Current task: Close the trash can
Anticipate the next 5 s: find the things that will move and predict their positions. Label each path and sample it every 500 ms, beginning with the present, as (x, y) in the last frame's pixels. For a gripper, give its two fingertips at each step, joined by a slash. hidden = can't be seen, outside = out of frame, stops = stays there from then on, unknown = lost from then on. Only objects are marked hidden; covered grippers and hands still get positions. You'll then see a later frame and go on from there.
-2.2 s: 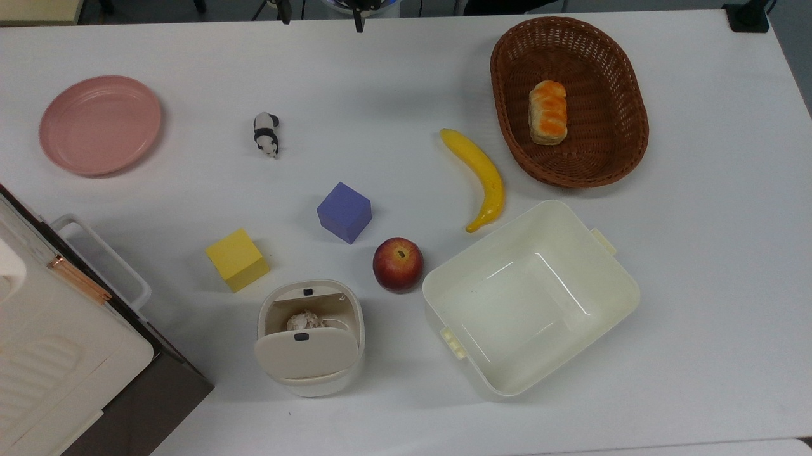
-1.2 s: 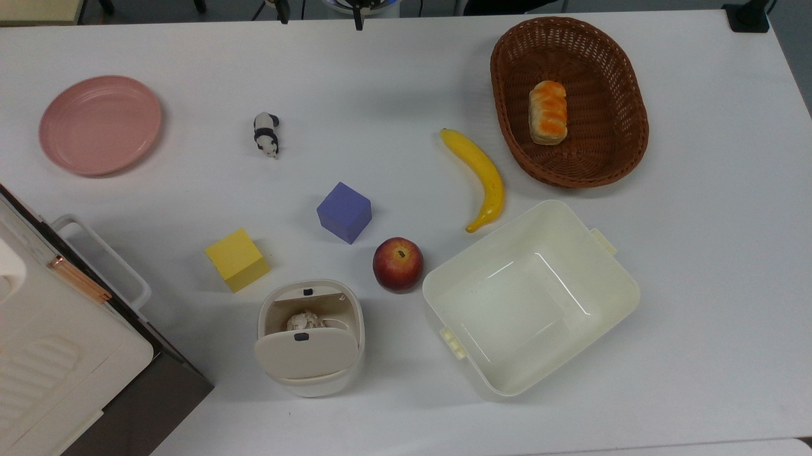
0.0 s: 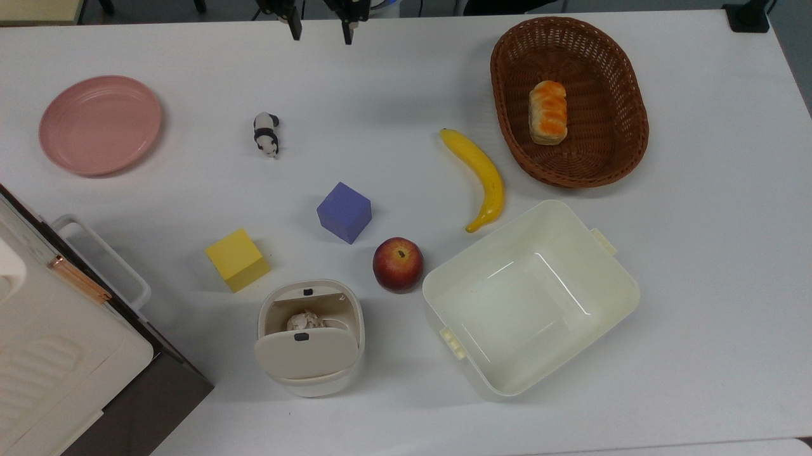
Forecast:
gripper: (301, 38)/(348, 42) (324, 44)/(327, 44) (317, 82)/(321, 82) (302, 175)/(306, 175) (277, 254)/(282, 255) (272, 292)/(279, 293) (278, 314)/(285, 315) (294, 332)/(301, 333) (296, 336)/(299, 337) (296, 343)/(300, 343) (298, 346)/(301, 346)

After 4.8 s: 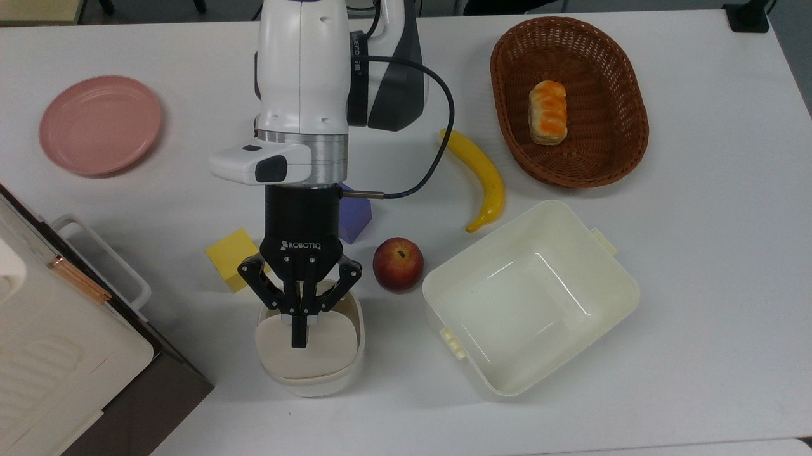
white trash can lid: (307, 345) (307, 342) (308, 334) stops
gripper: (297, 346)/(301, 346) (296, 346)/(300, 347) (278, 343)/(282, 343) (281, 311)/(284, 311) (286, 306)/(290, 307) (288, 306)/(291, 306) (289, 307)/(292, 307) (289, 308)/(292, 308) (284, 267)/(288, 267) (305, 122)/(312, 122) (304, 55)/(344, 57)

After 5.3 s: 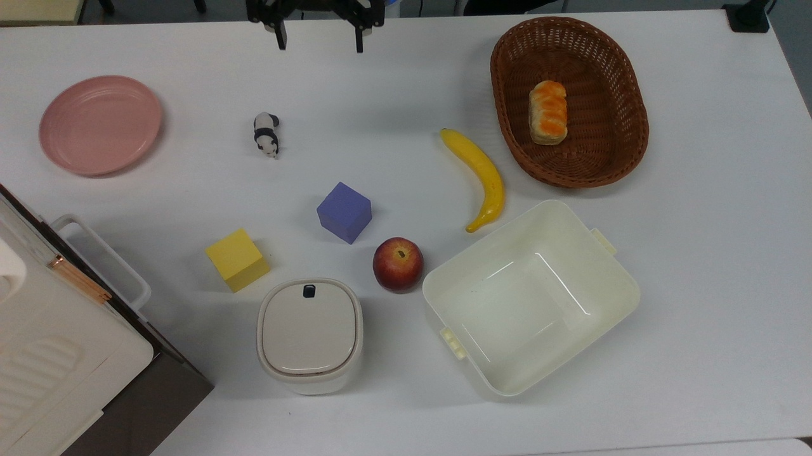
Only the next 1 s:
gripper: (289, 48)/(357, 50) (270, 11)/(340, 14) (280, 19)/(350, 21)

